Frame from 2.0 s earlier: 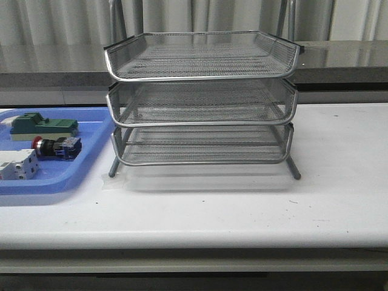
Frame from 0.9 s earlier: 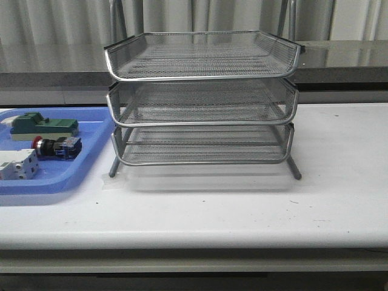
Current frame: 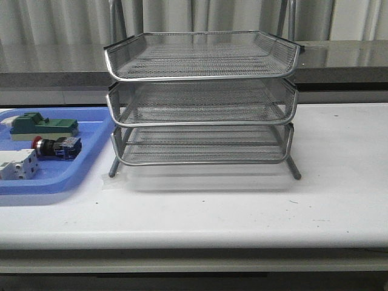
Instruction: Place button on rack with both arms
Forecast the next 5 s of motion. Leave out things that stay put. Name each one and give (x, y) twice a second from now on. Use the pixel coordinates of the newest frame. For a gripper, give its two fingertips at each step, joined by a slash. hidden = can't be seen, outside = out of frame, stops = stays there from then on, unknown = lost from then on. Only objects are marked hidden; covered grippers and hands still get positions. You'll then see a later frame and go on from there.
silver wire mesh tray: (202, 102) (202, 102) (202, 102) (202, 102) (202, 102) (202, 103) (203, 112) (203, 124) (204, 130) (204, 133) (204, 133)
robot's right gripper: outside outside (330, 86)/(355, 112) (290, 98)/(309, 122) (272, 104)/(289, 127) (274, 117)/(278, 124) (281, 144)/(287, 151) (313, 172)/(319, 179) (310, 170)/(338, 199) (364, 122)/outside outside

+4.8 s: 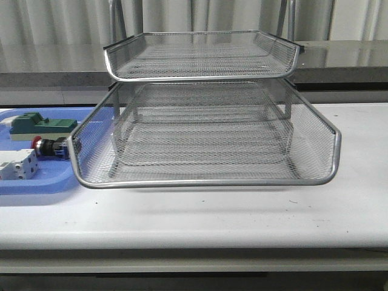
robot's left gripper: outside outside outside outside outside outside outside outside outside/(2, 49) outside/(24, 69) (21, 90)/(41, 101)

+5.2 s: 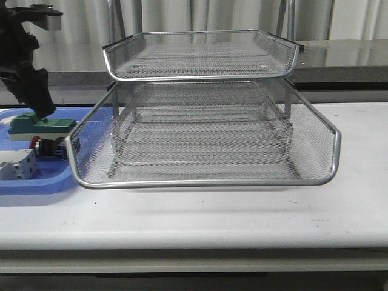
red-capped push button: (56, 148) (56, 148) (56, 148) (56, 148) (56, 144) (55, 122) (41, 69) (47, 38) (86, 38) (160, 69) (186, 110)
robot's left gripper: (32, 100)/(45, 113) (48, 125)/(53, 138) (58, 137)/(63, 152) (67, 149)/(72, 164) (69, 151)/(72, 160) (69, 125)/(72, 133) (55, 72)/(61, 79) (54, 39)/(60, 47) (85, 28)/(89, 37) (181, 70)/(187, 82) (206, 109)/(215, 124)

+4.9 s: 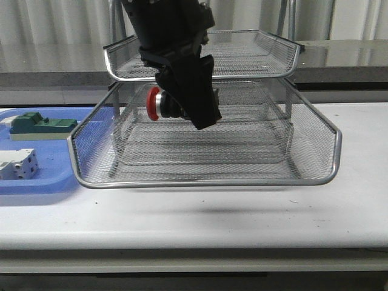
red-capped push button: (183, 105) (196, 131) stops
robot's left gripper: (204, 105)/(212, 119) (207, 104)/(222, 124) (174, 49)/(195, 61) outside outside outside outside outside stops
robot's right gripper: outside outside outside outside outside outside outside outside outside (384, 99)/(384, 99) (272, 190)/(272, 190)

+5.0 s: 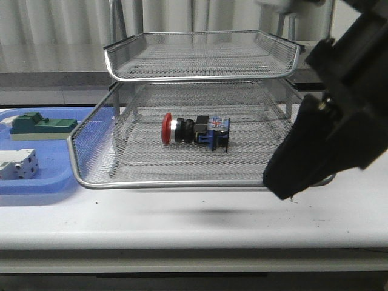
red-capped push button: (196, 131) (196, 121) (196, 111) (196, 106) (196, 102) stops
silver wire mesh tray: (204, 133) (204, 124) (203, 115) (203, 111) (203, 107) stops
robot's right gripper: (272, 190)/(272, 190) (246, 220)/(246, 220) (235, 185)/(235, 185) (240, 150)/(240, 150) (245, 151)/(245, 151) (310, 54)/(310, 54) outside outside outside outside outside

